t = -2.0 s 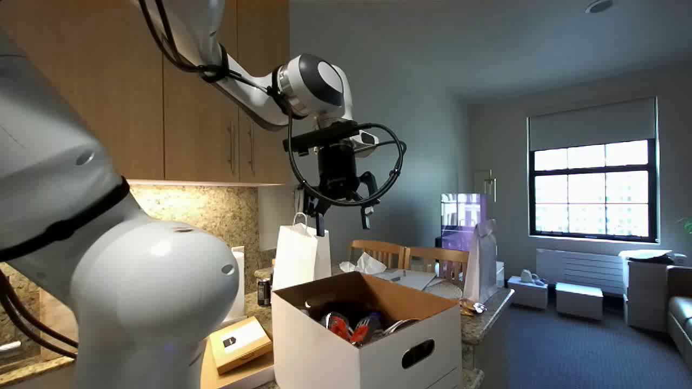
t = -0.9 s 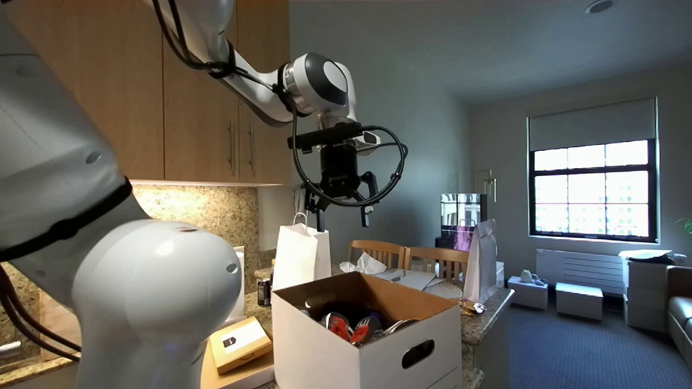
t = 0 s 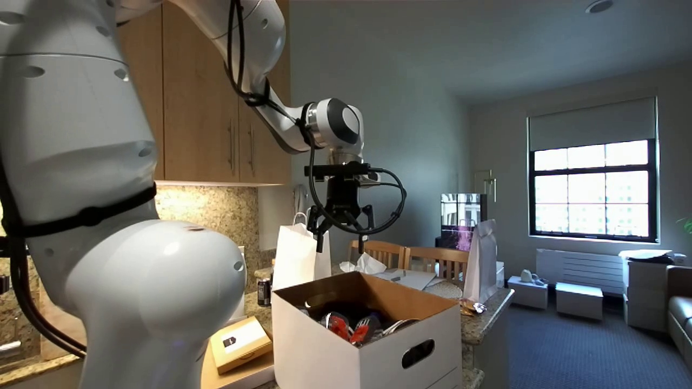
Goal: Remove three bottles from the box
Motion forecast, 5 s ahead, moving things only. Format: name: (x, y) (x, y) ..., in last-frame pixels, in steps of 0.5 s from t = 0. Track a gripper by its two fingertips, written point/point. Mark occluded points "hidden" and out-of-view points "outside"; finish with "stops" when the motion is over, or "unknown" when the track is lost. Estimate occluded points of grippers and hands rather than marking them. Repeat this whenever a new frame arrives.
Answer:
clear plastic bottle with blue cap: (336, 327) (336, 327) (336, 327) (336, 327) (336, 327) (336, 327) (335, 329) (334, 331) (333, 326) (329, 301) (315, 255)
gripper: (360, 253)/(322, 253) (359, 262)/(321, 261) (359, 291)/(322, 284) (357, 298)/(322, 292) (356, 304)/(322, 298) (347, 334)/(312, 325) (348, 343)/(313, 334) (343, 345)/(315, 338) (340, 336)/(318, 331) (342, 290)/(320, 286) (324, 247)/(306, 244)

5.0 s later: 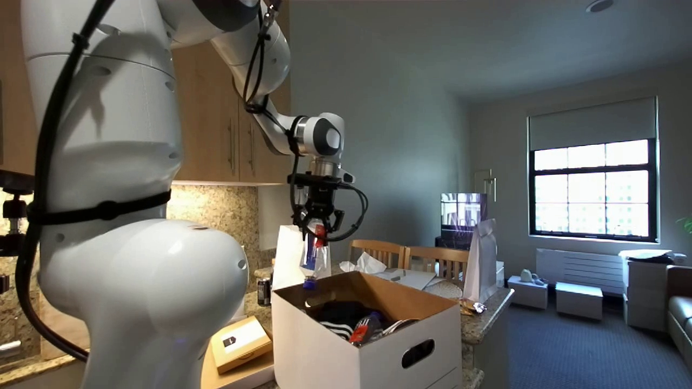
clear plastic bottle with blue cap: (315, 255) (260, 253) (235, 283) hidden hidden hidden hidden hidden hidden hidden hidden
gripper: (324, 247)/(306, 244) (270, 241)/(254, 240) (244, 271)/(228, 273) (233, 309)/(217, 311) (206, 330)/(190, 334) (204, 322)/(179, 328) (213, 296)/(188, 300) (240, 269)/(217, 271) (271, 256)/(247, 256) (303, 252)/(283, 247) (334, 259)/(313, 248)

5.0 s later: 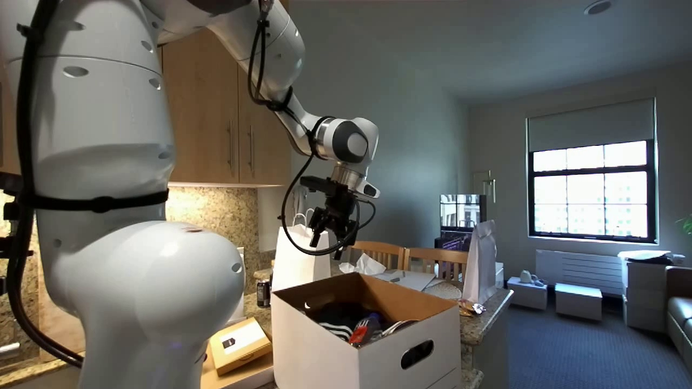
clear plastic bottle with blue cap: (364, 331) (364, 331) (364, 331) (364, 331) (364, 332) (362, 335) (360, 337) (351, 308) (344, 261) (347, 233) (349, 219)
black garment with white stripes: (359, 327) (359, 327) (359, 327) (359, 327) (359, 328) (359, 330) (359, 330) (360, 327) (360, 314) (359, 301) (358, 293)
gripper: (334, 259)/(313, 248) (332, 259)/(311, 248) (357, 279)/(337, 268) (374, 311)/(349, 307) (376, 333)/(347, 336) (376, 337)/(350, 338) (374, 339)/(358, 339) (366, 308)/(352, 307) (356, 259)/(344, 258) (358, 235)/(348, 233) (359, 217)/(349, 216)

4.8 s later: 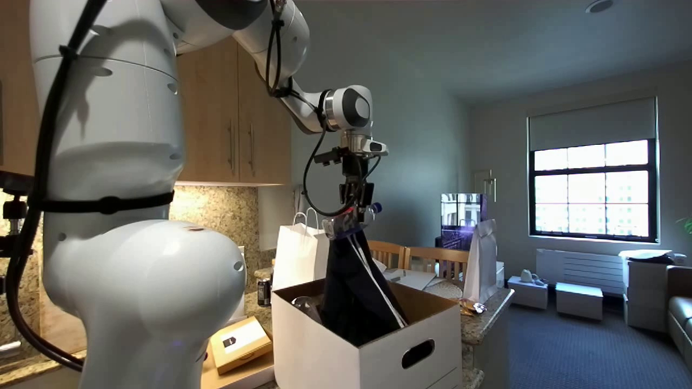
clear plastic bottle with blue cap: (349, 220) (348, 217) (347, 217) (348, 216) (353, 244) (360, 285) (368, 326) (370, 337) stops
black garment with white stripes: (358, 294) (358, 292) (358, 292) (358, 292) (358, 295) (359, 300) (360, 306) stops
gripper: (360, 222)/(350, 221) (357, 218)/(348, 218) (355, 219)/(346, 218) (355, 219)/(346, 219) (357, 218)/(347, 217) (356, 216)/(344, 215) (353, 215)/(345, 215) (354, 232)/(347, 232) (383, 275)/(370, 272) (383, 324)/(370, 316) (374, 349)/(360, 337)

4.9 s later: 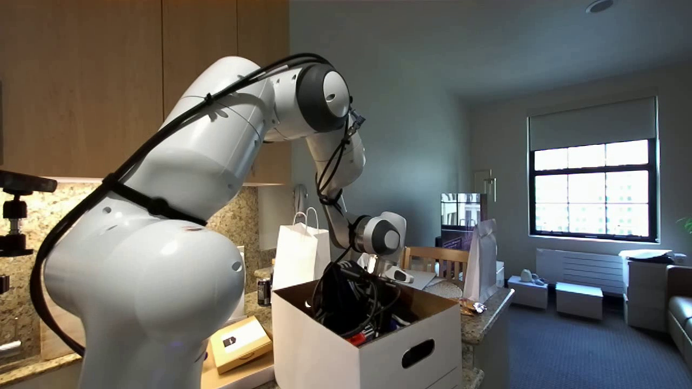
clear plastic bottle with blue cap: (367, 339) (356, 331) (338, 290) (319, 245) (290, 235) (254, 262) (232, 314) (216, 348) (209, 361) stops
gripper: (375, 347)/(361, 336) (371, 342)/(362, 334) (368, 282)/(359, 277) (346, 232)/(337, 229) (301, 234)/(292, 230) (262, 266)/(254, 262) (243, 318)/(234, 314) (220, 350)/(210, 347) (218, 359)/(204, 356) (238, 326)/(221, 325) (268, 283)/(252, 279)

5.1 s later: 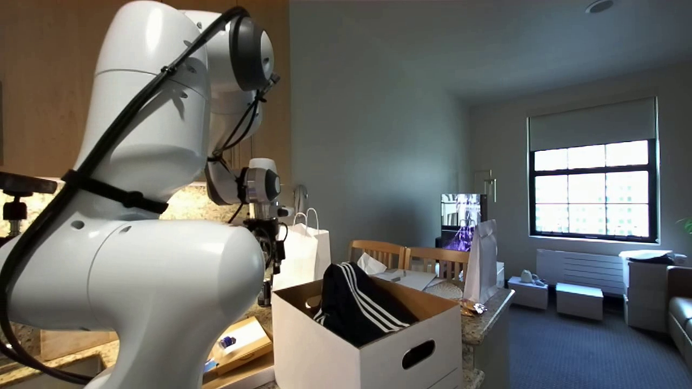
gripper: (276, 273)/(261, 269) (321, 236)/(307, 231) (356, 257)/(336, 254) (361, 280)/(337, 279) (360, 282)/(335, 282) (371, 263)/(349, 261) (369, 255)/(350, 250) (362, 265)/(344, 258) (356, 261)/(338, 255) (347, 261)/(328, 255) (343, 260)/(323, 255)

